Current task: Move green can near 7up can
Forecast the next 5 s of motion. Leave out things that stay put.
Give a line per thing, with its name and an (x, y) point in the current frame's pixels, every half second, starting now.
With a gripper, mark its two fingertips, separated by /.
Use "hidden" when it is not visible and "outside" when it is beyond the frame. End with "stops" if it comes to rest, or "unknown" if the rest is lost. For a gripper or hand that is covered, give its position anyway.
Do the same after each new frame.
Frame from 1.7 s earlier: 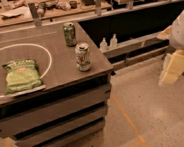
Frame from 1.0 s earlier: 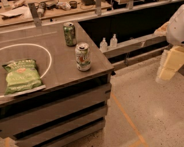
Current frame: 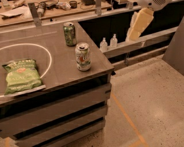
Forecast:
robot gripper: (129, 41)/(127, 1) (110, 37)/(112, 5) (91, 32)/(97, 9) (78, 29)/(87, 12) (75, 30)/(86, 13) (73, 31)/(85, 14) (71, 34)/(83, 16) (69, 36)/(81, 17) (67, 39)/(80, 17) (66, 40)/(79, 18) (65, 38)/(78, 17)

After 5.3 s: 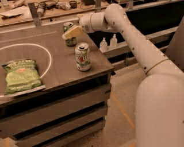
green soda can: (70, 34) (70, 34) (70, 34) (71, 35) (72, 34) (75, 36) (78, 39) (79, 40) (81, 41) (83, 42) (86, 42)
robot gripper: (64, 37)/(78, 16) (63, 34)/(71, 19) (63, 31)/(68, 22) (64, 31)/(69, 22) (66, 30)/(70, 21) (69, 31)/(73, 22) (73, 34)/(76, 25) (74, 36)/(77, 27) (76, 37)/(78, 28) (78, 38)/(80, 28) (82, 38)/(84, 28)

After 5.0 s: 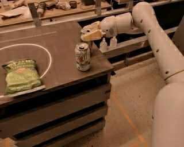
green soda can: (86, 42) (89, 43) (90, 45) (92, 47) (94, 48) (95, 49) (96, 49) (96, 51) (96, 53) stops
robot gripper: (82, 38)/(84, 28) (84, 39)/(86, 29) (85, 41)/(88, 31) (87, 43)/(89, 32) (90, 44)/(92, 34) (91, 45)/(93, 35) (92, 46)/(93, 35) (93, 47)/(94, 36) (93, 50)/(93, 38) (93, 53)/(93, 39) (97, 58)/(95, 35)

